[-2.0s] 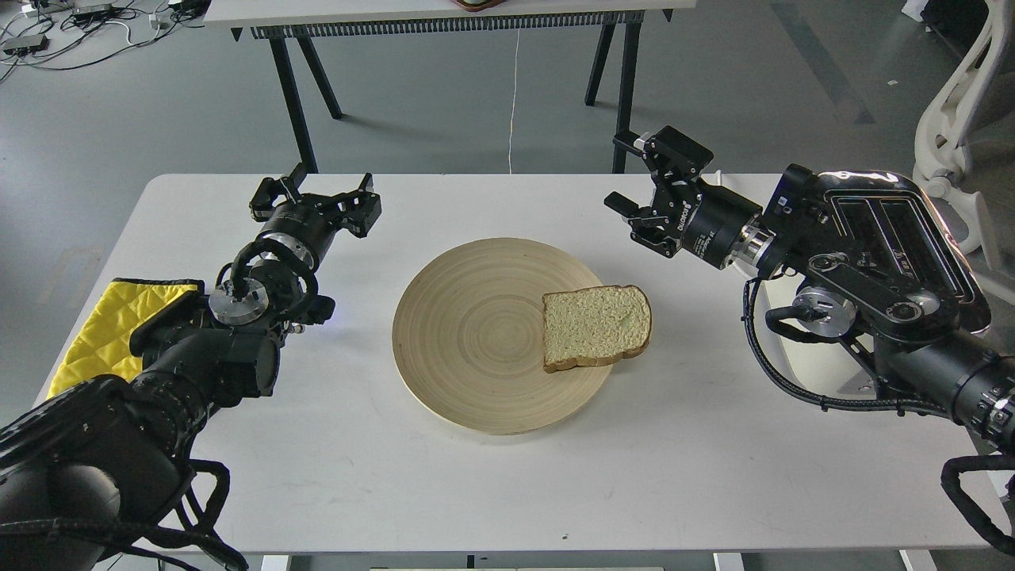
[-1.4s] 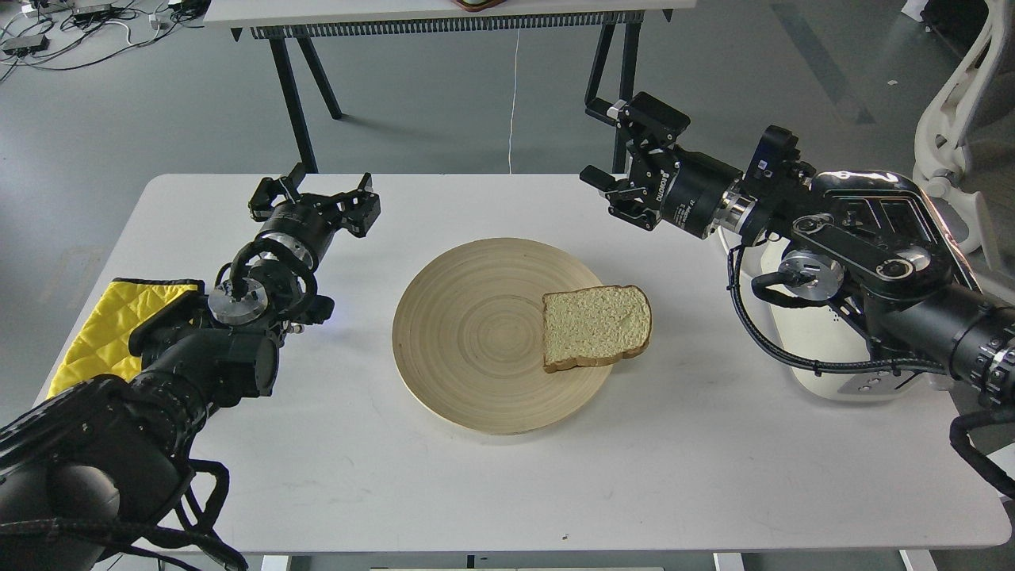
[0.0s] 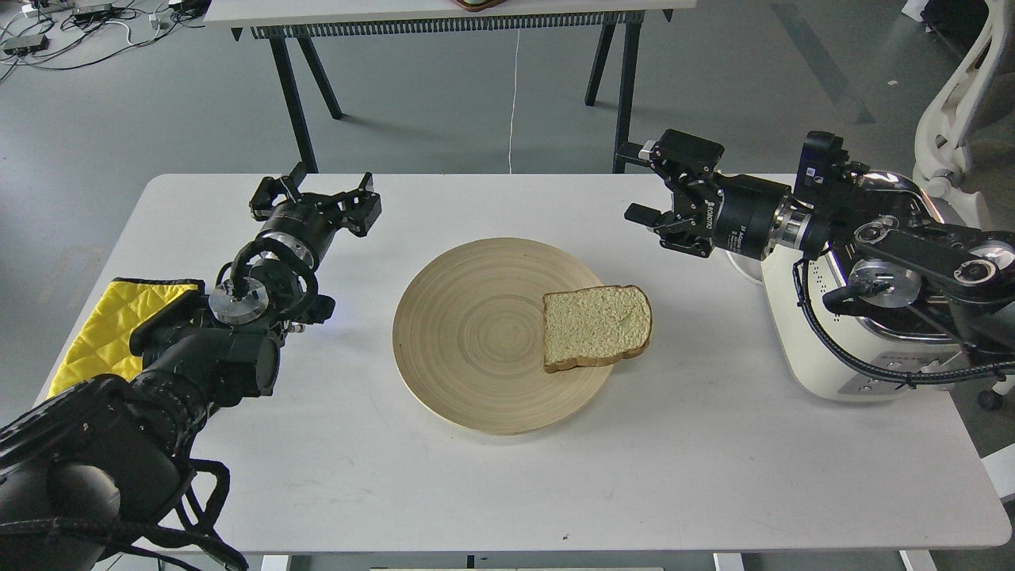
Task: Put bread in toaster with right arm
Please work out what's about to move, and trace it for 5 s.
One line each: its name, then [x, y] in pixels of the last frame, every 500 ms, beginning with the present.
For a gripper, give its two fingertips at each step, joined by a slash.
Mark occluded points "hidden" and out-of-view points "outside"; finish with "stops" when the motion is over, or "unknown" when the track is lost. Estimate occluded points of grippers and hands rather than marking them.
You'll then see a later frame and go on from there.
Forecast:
robot's right gripper: [626, 154]/[633, 209] [635, 196]/[648, 244] [646, 227]/[659, 274] [624, 242]/[638, 288] [601, 234]/[617, 279] [611, 223]/[644, 255] [648, 253]/[688, 273] [637, 282]/[676, 303] [613, 297]/[648, 317] [614, 300]/[642, 317] [615, 305]/[627, 312]

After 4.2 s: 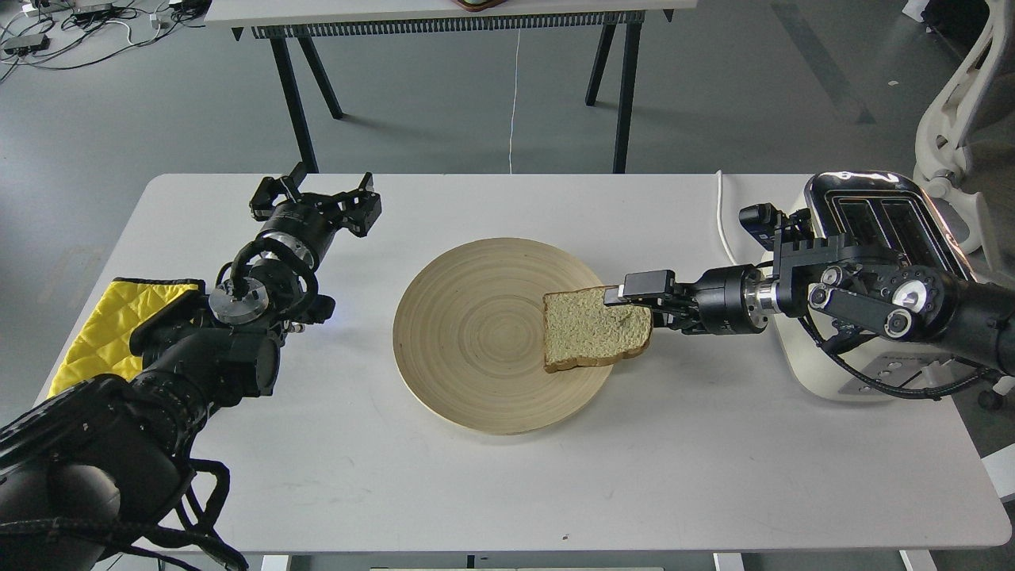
slice of bread: [595, 327] [592, 327] [576, 327] [571, 316] [545, 277] [594, 215] [709, 154] [816, 112] [912, 116] [973, 148] [965, 190]
robot's right gripper: [613, 299]/[646, 318] [614, 301]/[638, 316] [617, 307]/[624, 311] [612, 295]/[614, 297] [577, 259]/[578, 260] [615, 173]/[617, 174] [744, 134]/[746, 136] [879, 77]/[880, 79] [992, 91]/[995, 94] outside outside

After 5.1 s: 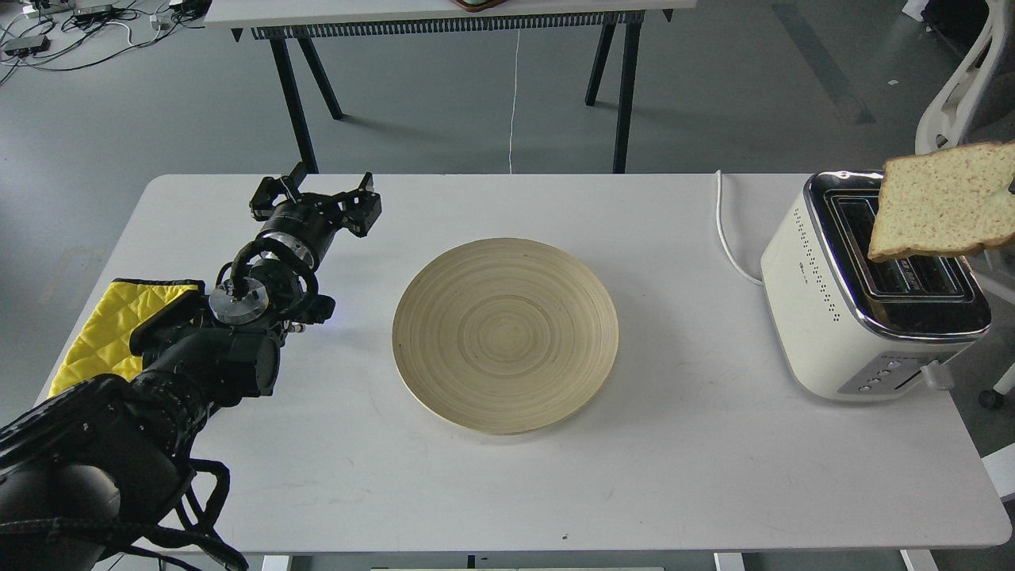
slice of bread: [956, 201] [955, 216] [941, 225] [925, 233] [914, 241] [904, 238] [879, 232] stops
robot's right gripper: outside outside [1000, 207]/[1004, 210] [977, 214]/[981, 217] [960, 228]/[964, 230] [943, 213]/[984, 233] [946, 180]/[990, 211] [835, 89]/[839, 151] [674, 106]/[655, 172] [605, 138]/[590, 198] [626, 128]/[603, 188]

